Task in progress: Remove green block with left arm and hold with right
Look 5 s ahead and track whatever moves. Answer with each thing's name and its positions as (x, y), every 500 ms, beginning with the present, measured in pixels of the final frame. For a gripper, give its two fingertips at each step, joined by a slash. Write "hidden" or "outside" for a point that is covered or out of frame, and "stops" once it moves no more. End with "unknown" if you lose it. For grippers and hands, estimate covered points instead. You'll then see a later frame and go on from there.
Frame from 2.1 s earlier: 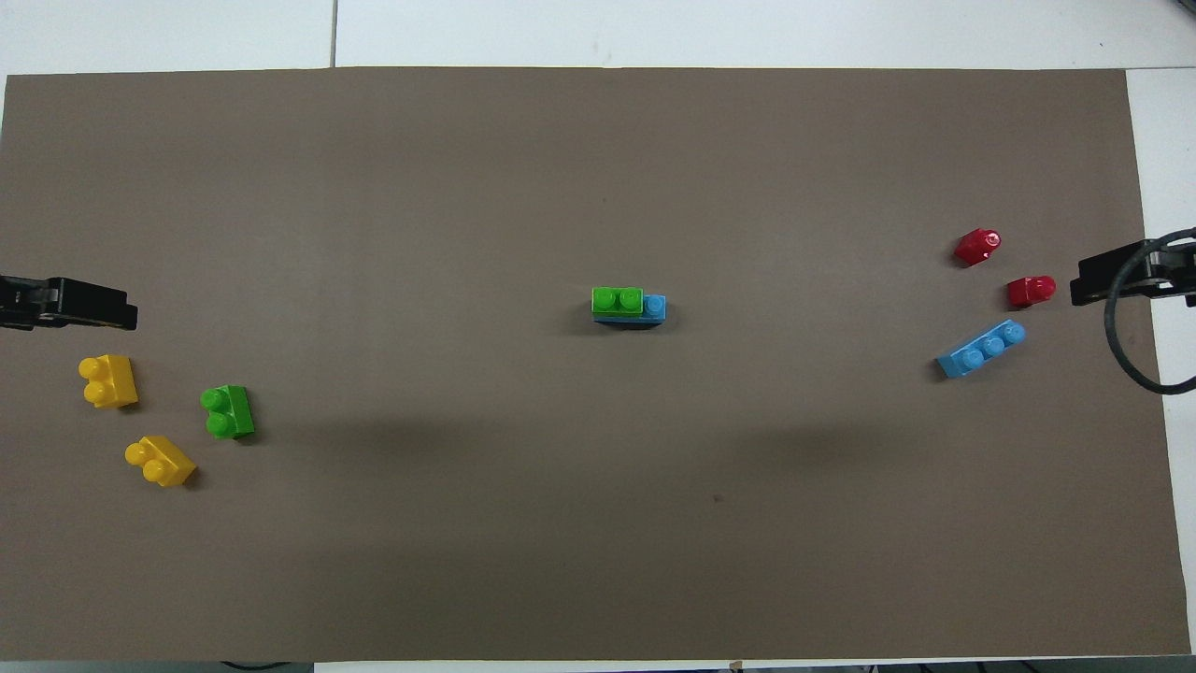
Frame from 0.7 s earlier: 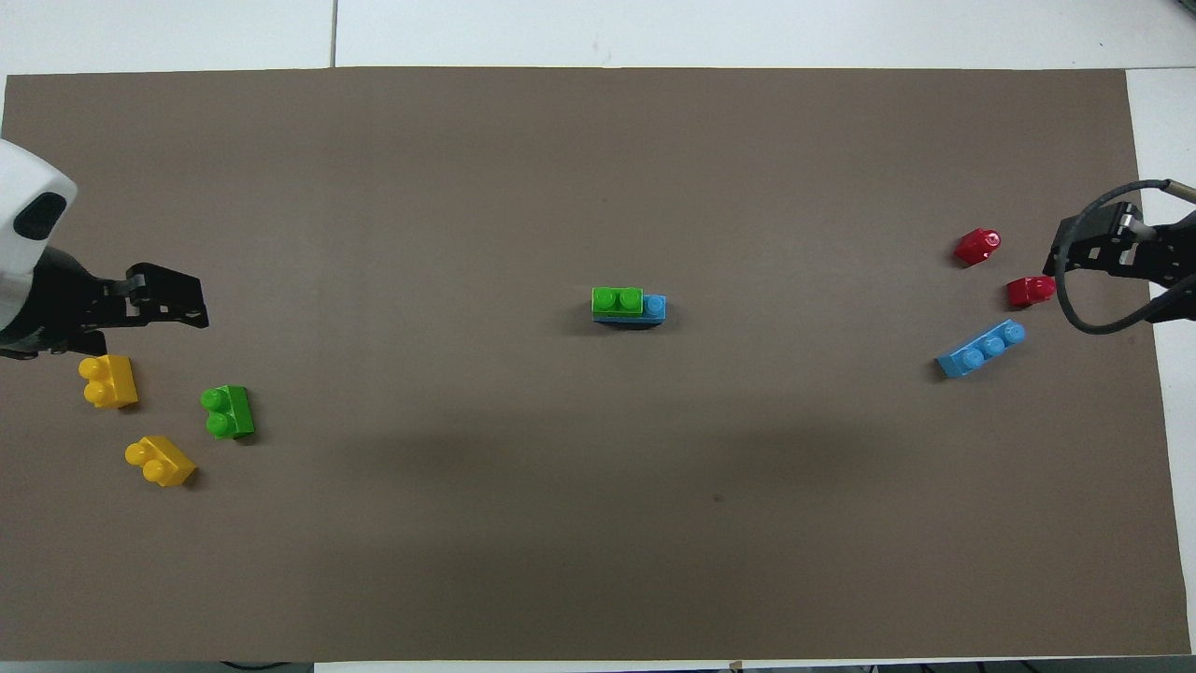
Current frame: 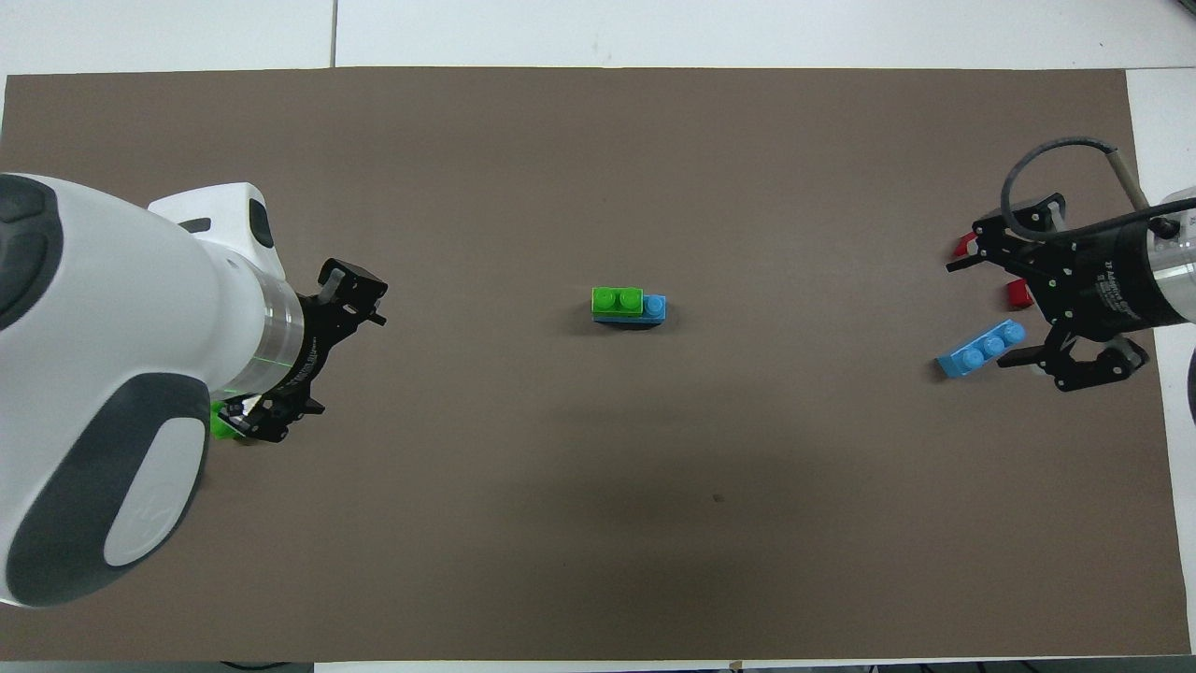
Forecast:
robot's left gripper: (370, 317)/(313, 398) (435, 304)/(421, 396) (526, 297)/(527, 379) (561, 281)/(566, 360) (593, 284)/(600, 357) (590, 273)/(603, 342) (593, 262)/(609, 330) (593, 255)/(610, 322) (592, 258)/(609, 324) stops
robot's right gripper: (1004, 353)/(956, 267) (890, 330)/(870, 239) (816, 335)/(795, 255) (788, 329)/(770, 251) (740, 309)/(730, 234) (712, 314)/(705, 241) (695, 315)/(689, 244) (675, 315)/(671, 247) (658, 319)/(655, 252) (654, 324)/(651, 258) (652, 328)/(650, 262)

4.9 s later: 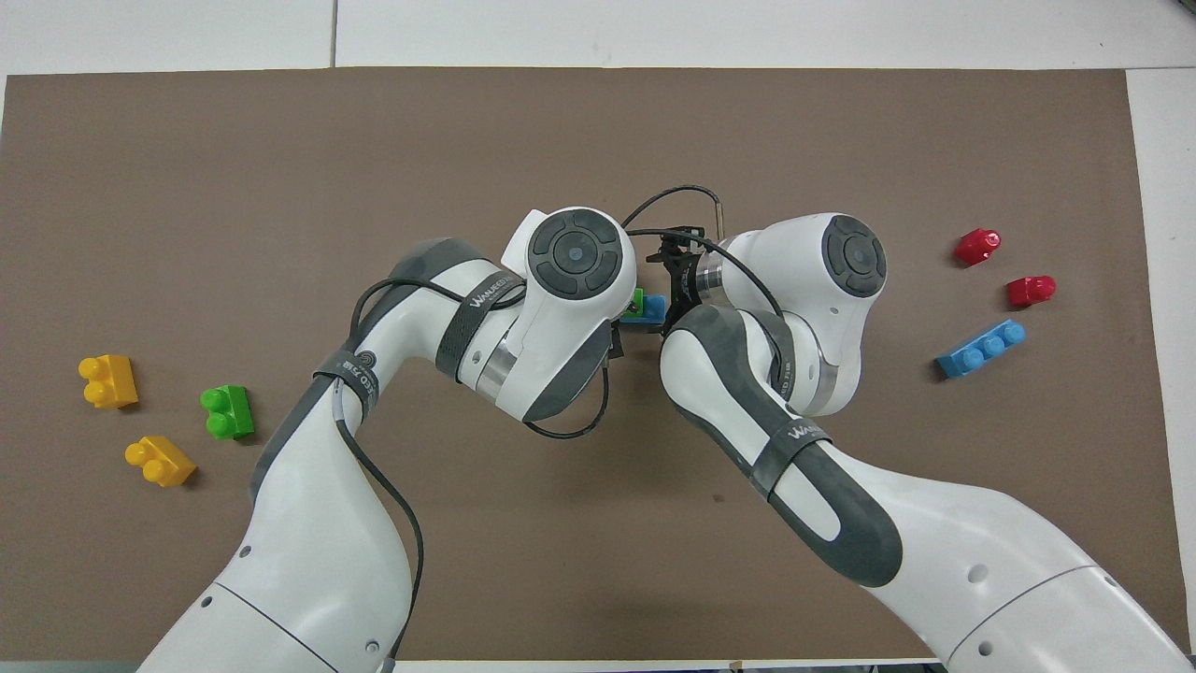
green block: (617, 301) (617, 301) (617, 301) (617, 301) (620, 296) (619, 297) hidden hidden (531, 275) (472, 272) (369, 274)
long blue block: (632, 310) (632, 310) (632, 310) (632, 310) (632, 303) (632, 303) (632, 301) (632, 300) (631, 299) (644, 292) (700, 272)
robot's left gripper: (591, 264)/(607, 330) (591, 264)/(607, 330) (591, 264)/(607, 330) (591, 265)/(607, 331) (591, 265)/(607, 331) (592, 268)/(608, 328) (601, 284)/(606, 309) (601, 283)/(606, 309) (553, 268)/(561, 295) (453, 257)/(458, 284) (351, 257)/(349, 284)
robot's right gripper: (655, 326)/(653, 261) (649, 329)/(646, 266) (651, 330)/(649, 271) (650, 324)/(651, 277) (647, 312)/(648, 288) (646, 313)/(646, 289) (646, 310)/(647, 287) (647, 310)/(647, 286) (647, 309)/(647, 286) (650, 307)/(650, 283) (716, 284)/(715, 259)

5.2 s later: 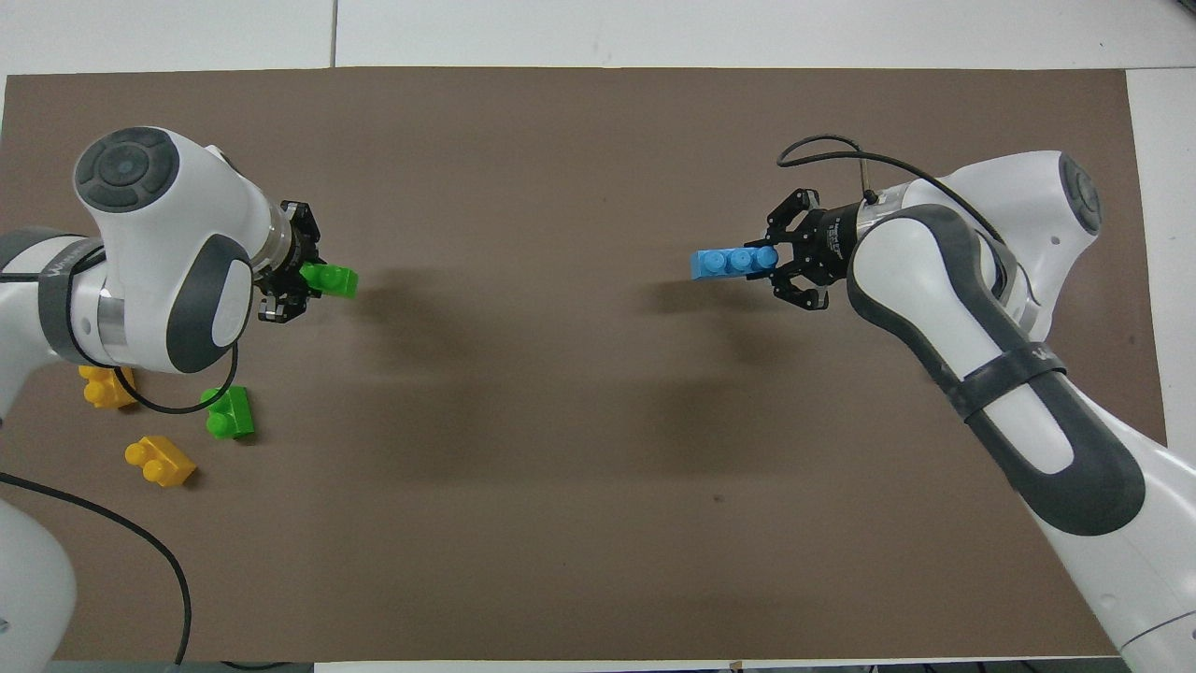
green block: (329, 279) (253, 288) (205, 297) (203, 296) (200, 299) stops
long blue block: (734, 262) (817, 260) (889, 277) (907, 284) stops
robot's left gripper: (317, 264)/(312, 290) (241, 271)/(231, 295) (202, 277)/(189, 299) (200, 275)/(185, 295) (201, 276)/(185, 295) (197, 279)/(181, 298) (193, 280)/(178, 299) (194, 273)/(165, 309) (186, 258)/(144, 310) (170, 233)/(122, 287) (193, 227)/(131, 277)
robot's right gripper: (750, 274)/(748, 249) (838, 272)/(834, 246) (905, 284)/(900, 260) (924, 292)/(919, 268) (933, 290)/(929, 266) (932, 294)/(928, 271) (932, 295)/(928, 272) (935, 299)/(929, 267) (951, 292)/(942, 237) (979, 278)/(968, 222) (1029, 281)/(998, 207)

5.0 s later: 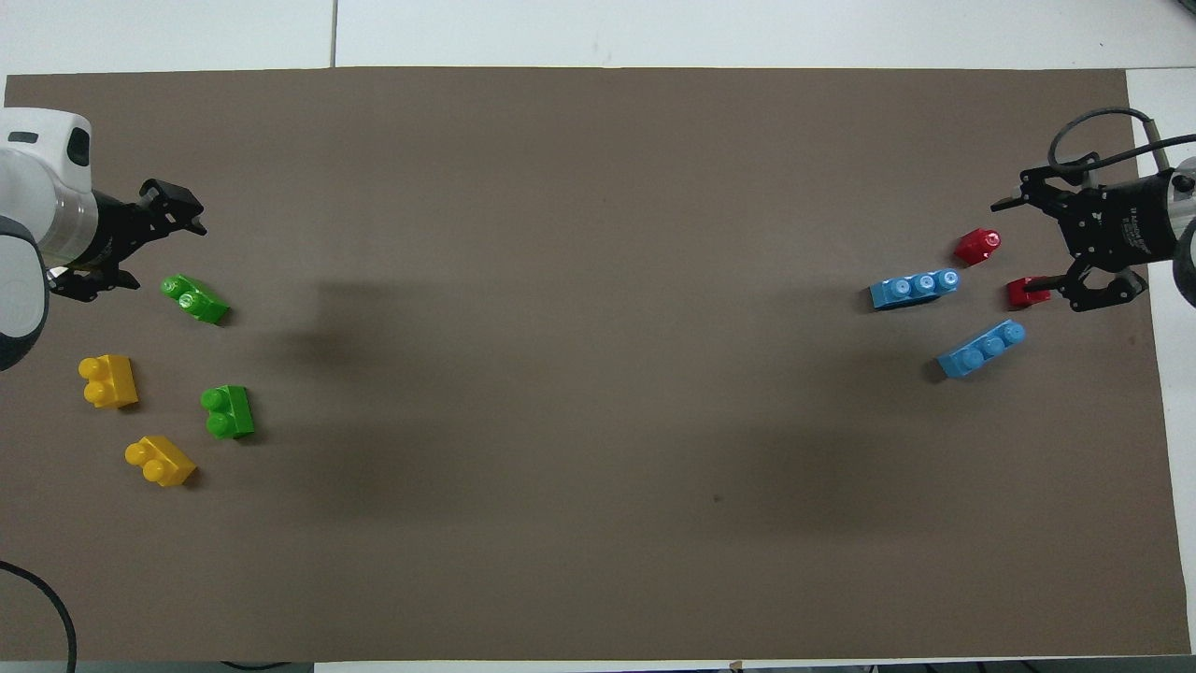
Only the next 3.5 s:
robot's left gripper: (194, 227)/(131, 277) (209, 250)/(125, 283) (179, 284)/(81, 297) (183, 311)/(86, 324) (175, 324)/(77, 339) stops
robot's right gripper: (1029, 281)/(998, 207) (1096, 273)/(1026, 218) (1165, 262)/(1068, 241) (1183, 275)/(1080, 272) outside/(1096, 275) outside/(1096, 275) outside/(1091, 274) (1194, 275)/(1089, 274)

